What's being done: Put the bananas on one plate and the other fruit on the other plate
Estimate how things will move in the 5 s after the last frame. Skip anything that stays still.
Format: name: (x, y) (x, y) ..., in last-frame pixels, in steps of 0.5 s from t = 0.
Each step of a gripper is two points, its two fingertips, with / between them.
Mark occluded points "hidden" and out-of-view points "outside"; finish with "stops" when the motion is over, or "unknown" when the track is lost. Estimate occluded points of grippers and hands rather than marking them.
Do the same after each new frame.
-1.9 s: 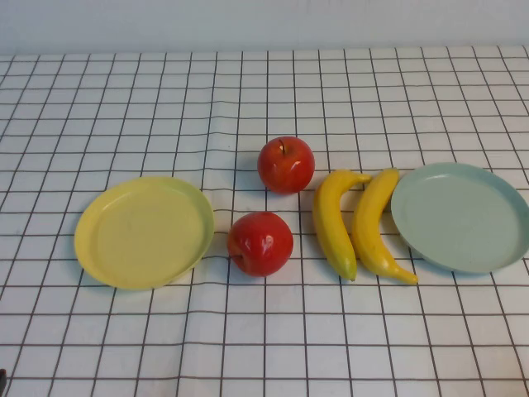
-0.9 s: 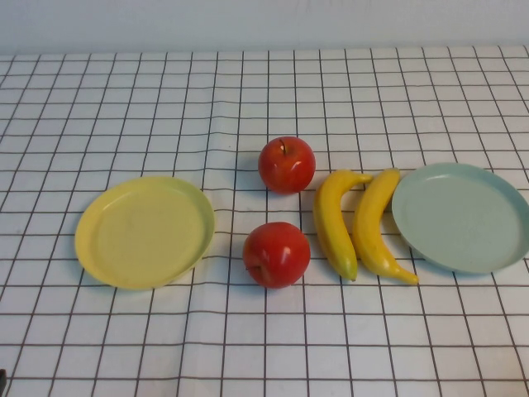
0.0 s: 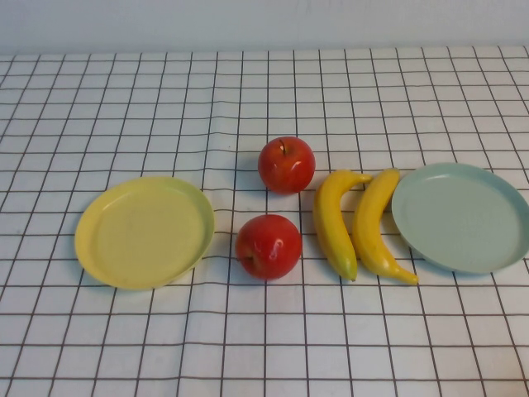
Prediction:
large red apple: (269, 246) (266, 246) (269, 250) (270, 252) (267, 250) (245, 241) (195, 225) (145, 208) (136, 213) (145, 211) (141, 215)
robot's left gripper: outside (22, 281)/(22, 281) (132, 231)/(184, 264) (249, 216)/(294, 255) (262, 220)/(302, 255) (255, 222)/(292, 254) (199, 141)/(241, 168) (103, 160)/(147, 173) (119, 188)/(162, 207) (122, 101)/(169, 120) (242, 119)/(282, 138)

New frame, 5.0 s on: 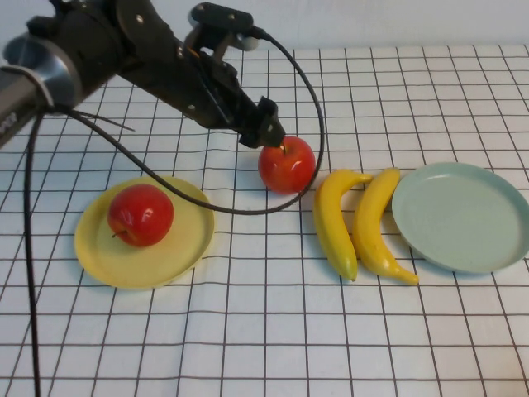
large red apple: (141, 215) (142, 214) (143, 213) (143, 213) (142, 213) (136, 232) (129, 252) (126, 257) (123, 262) stops
small red apple: (286, 165) (284, 162) (283, 160) (277, 165) (225, 177) (189, 201) (186, 218) (184, 214) (183, 210) (183, 209) (179, 205)
robot's left gripper: (242, 119)/(282, 138) (287, 130)/(323, 153) (272, 140)/(305, 166) (275, 143)/(306, 163) (207, 127)/(238, 155) (183, 196)/(214, 216) (171, 172)/(208, 195) (144, 106)/(174, 123) (109, 191)/(110, 191) (55, 278)/(55, 278) (25, 342)/(26, 342)

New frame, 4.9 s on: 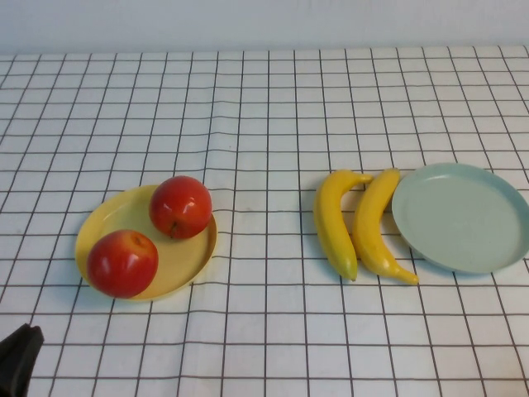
small red apple: (180, 207) (174, 199) stops
robot's left gripper: (33, 341)/(33, 341) outside outside stops

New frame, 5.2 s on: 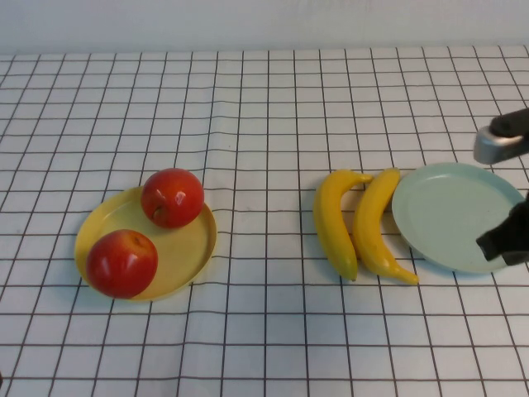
yellow banana: (374, 227) (374, 227) (374, 227) (374, 227) (374, 227) (374, 227) (374, 227) (375, 226) (376, 224) (375, 199) (374, 173)
pale green plate: (462, 218) (462, 218) (462, 218) (462, 218) (462, 218) (462, 218) (462, 218) (463, 215) (464, 213) (454, 196) (444, 179)
robot's right gripper: (510, 256)/(510, 256) (453, 218)/(453, 218) (420, 226)/(423, 224) (389, 240)/(409, 227) (385, 241)/(406, 229) (377, 245)/(403, 227) (345, 245)/(375, 227) (351, 245)/(377, 231) (352, 243)/(381, 228) (365, 232)/(396, 223) (365, 242)/(393, 233)

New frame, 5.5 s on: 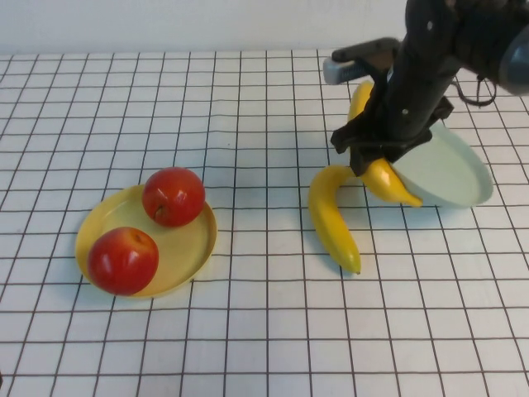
yellow banana: (373, 148) (391, 194) (402, 230) (395, 236) (392, 235) (390, 234) (421, 212) (474, 175) (483, 193) (476, 209) (476, 208)
pale green plate: (434, 161) (458, 199) (474, 224) (466, 224) (467, 224) (468, 224) (469, 220) (469, 213) stops
robot's right gripper: (356, 169)/(381, 160) (367, 191)/(392, 182) (386, 248)/(410, 238) (376, 233)/(404, 222) (360, 243)/(387, 229) (365, 251)/(392, 236) (366, 255)/(387, 243) (455, 199)/(480, 191) (464, 216)/(487, 212) (458, 198)/(483, 194) (350, 215)/(372, 204)

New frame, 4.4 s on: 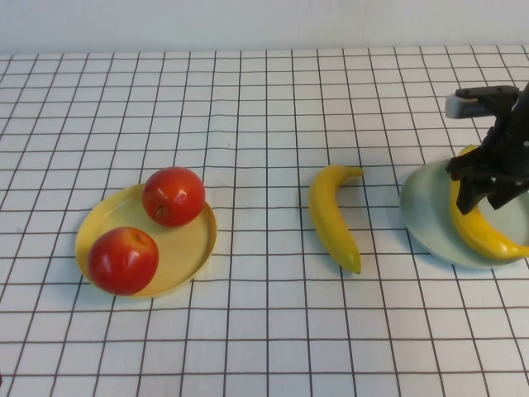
green-tipped banana: (331, 215) (331, 215) (333, 203) (334, 190) (386, 189) (430, 201) (431, 207) (437, 212) stops
robot's right gripper: (462, 208)/(489, 204) (373, 218)/(394, 209) (326, 241)/(359, 224) (326, 251)/(351, 236) (371, 212)/(391, 200) (427, 242)/(450, 233) (423, 239)/(451, 228) (445, 192)/(449, 191) (508, 121)/(509, 121) outside outside

